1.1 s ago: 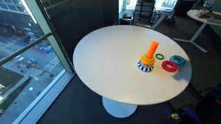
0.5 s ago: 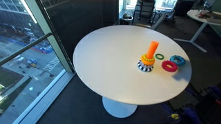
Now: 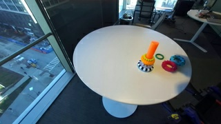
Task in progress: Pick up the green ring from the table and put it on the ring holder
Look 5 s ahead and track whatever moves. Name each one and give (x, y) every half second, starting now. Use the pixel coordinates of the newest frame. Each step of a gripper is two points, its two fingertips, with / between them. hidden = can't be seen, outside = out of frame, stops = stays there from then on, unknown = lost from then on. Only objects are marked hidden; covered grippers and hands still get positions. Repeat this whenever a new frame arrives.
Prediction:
gripper: outside/(211, 7) (201, 17)/(187, 20) (188, 25)/(176, 28) (187, 28)/(176, 31) (180, 40)/(169, 43) (172, 46)/(162, 49) (169, 49)/(159, 52) (168, 52)/(158, 54) (165, 54)/(156, 56) (164, 54)/(155, 57) (164, 55)/(154, 57)

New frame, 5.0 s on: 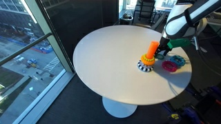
green ring: (160, 56) (159, 54) (160, 48) (163, 40) (166, 36) (165, 37) (162, 40) (159, 41) (157, 42) (154, 46) (150, 54)
gripper: (164, 55)/(154, 57) (162, 54)/(155, 55) (164, 47)/(156, 49) (166, 40)/(158, 41) (169, 35)/(161, 36) (168, 37)/(161, 38) (165, 39)/(158, 41) (163, 42)/(156, 44) (160, 42)/(153, 44) (157, 43)/(150, 45) (159, 42)/(150, 46)

